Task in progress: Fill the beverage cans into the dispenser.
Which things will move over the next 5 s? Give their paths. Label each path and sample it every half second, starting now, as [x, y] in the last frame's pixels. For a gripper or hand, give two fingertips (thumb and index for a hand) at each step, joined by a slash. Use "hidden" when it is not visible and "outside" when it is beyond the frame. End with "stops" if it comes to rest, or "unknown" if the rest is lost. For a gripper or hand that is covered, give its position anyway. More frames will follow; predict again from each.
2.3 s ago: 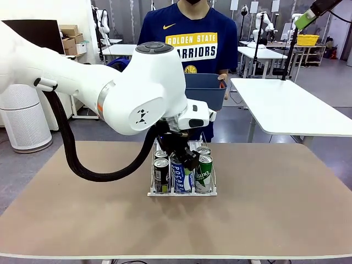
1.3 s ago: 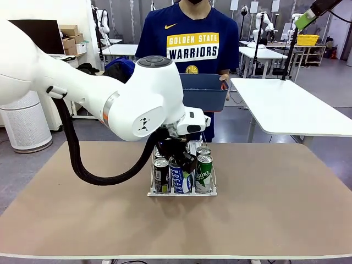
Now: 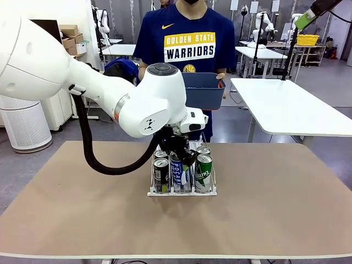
hand on the left: outside outside [159, 75]/[155, 96] outside outside outside outside outside outside [163, 78]/[158, 99] [163, 78]/[167, 91]
robot's left gripper: [185, 167]/[173, 159] [186, 172]/[174, 165] [187, 172]/[175, 166] [188, 172]/[175, 165] [192, 166]/[173, 155] [191, 160]/[171, 149] [191, 161]/[171, 150] [192, 159]/[172, 149] [174, 122]/[155, 115] [136, 81]/[119, 73] [127, 59]/[111, 50]

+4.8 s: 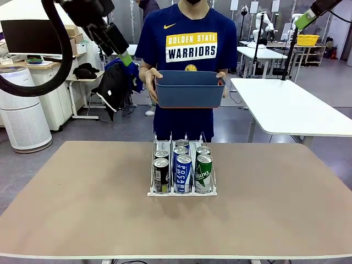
black can with white print: hidden hidden [184, 88] [163, 78] [141, 68] [130, 67] [126, 72] [126, 74] [130, 75] [132, 74] [133, 74]
hand on the left: [162, 77]/[157, 99] [164, 79]/[181, 79] [173, 84]/[184, 87] [162, 76]/[166, 84] [150, 68]/[148, 81] [143, 68]/[138, 83] [140, 72]/[134, 87] [140, 73]/[135, 89] [144, 74]/[138, 90] [146, 74]/[140, 90] [147, 74]/[141, 89]
robot's left gripper: [128, 62]/[111, 53] [128, 59]/[112, 50] [128, 58]/[112, 49] [128, 53]/[111, 44] [129, 41]/[112, 32] [129, 39]/[111, 31] [129, 40]/[111, 31] [129, 40]/[111, 31] [129, 40]/[112, 31] [127, 44]/[110, 34] [124, 50]/[108, 39]

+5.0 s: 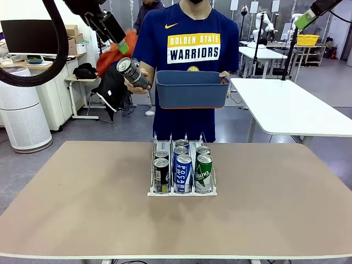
robot's left gripper: [124, 50]/[108, 39] [123, 56]/[107, 43] [128, 62]/[111, 51] [128, 66]/[112, 57] [128, 67]/[112, 58] [128, 70]/[112, 61] [131, 74]/[116, 66] [133, 73]/[118, 65] [134, 73]/[119, 64] [130, 72]/[128, 71] [132, 74]/[123, 68]

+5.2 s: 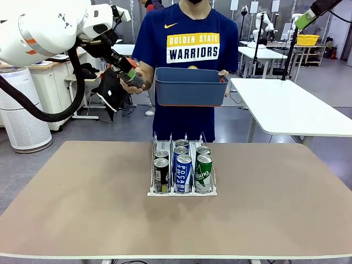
black can with white print: [128, 75] [128, 75] [129, 76] [128, 76] [127, 74] [127, 73] [128, 82] [139, 102] [146, 117] [144, 117] [167, 144]
hand on the left: [142, 73]/[136, 89] [142, 74]/[136, 89] [143, 74]/[137, 90] [143, 64]/[115, 89] [134, 83]/[107, 93] [151, 74]/[145, 94] [158, 71]/[156, 92] [159, 71]/[156, 91] [158, 71]/[156, 91] [158, 71]/[156, 91] outside
robot's left gripper: [132, 74]/[122, 69] [132, 75]/[123, 69] [132, 75]/[123, 69] [132, 75]/[123, 70] [130, 73]/[121, 67] [130, 71]/[120, 65] [131, 80]/[120, 75] [150, 108]/[139, 101] [152, 116]/[142, 109] [150, 117]/[139, 110] [174, 143]/[161, 134]

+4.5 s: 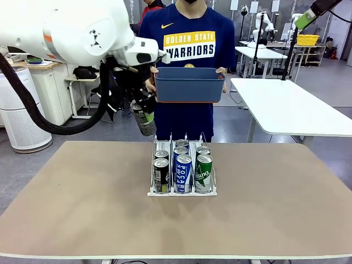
black can with white print: [144, 117] [167, 144] [169, 168] [161, 173] [161, 174] [160, 171] [159, 169] [159, 168] [159, 171] [161, 176] [161, 176]
black beverage can: [162, 167] [162, 167] [162, 167] hidden hidden hidden hidden [163, 157] [163, 157] hidden hidden
robot's left gripper: [150, 117]/[139, 110] [174, 143]/[161, 134] [177, 172]/[165, 162] [167, 172]/[155, 162] [167, 175]/[156, 165] [169, 174]/[157, 166] [166, 172]/[154, 164] [164, 167]/[153, 159] [165, 170]/[154, 163] [166, 175]/[155, 168] [166, 175]/[155, 169]

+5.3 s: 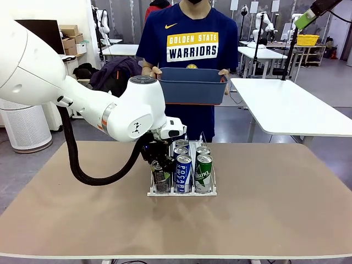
hand on the right: [218, 73]/[227, 92] [218, 74]/[227, 93] [218, 73]/[226, 93] [218, 73]/[226, 93] [218, 72]/[226, 92] [218, 72]/[227, 92] [218, 72]/[227, 92] [219, 73]/[227, 92] [219, 74]/[228, 93] [211, 80]/[209, 89] [203, 84]/[195, 86]
robot's left gripper: [166, 175]/[155, 169] [166, 175]/[155, 169] [167, 175]/[154, 167] [169, 169]/[150, 158] [169, 170]/[150, 159] [171, 157]/[152, 147] [138, 117]/[119, 110] [112, 68]/[96, 59] [113, 53]/[96, 44] [113, 53]/[96, 44] [112, 30]/[95, 21]

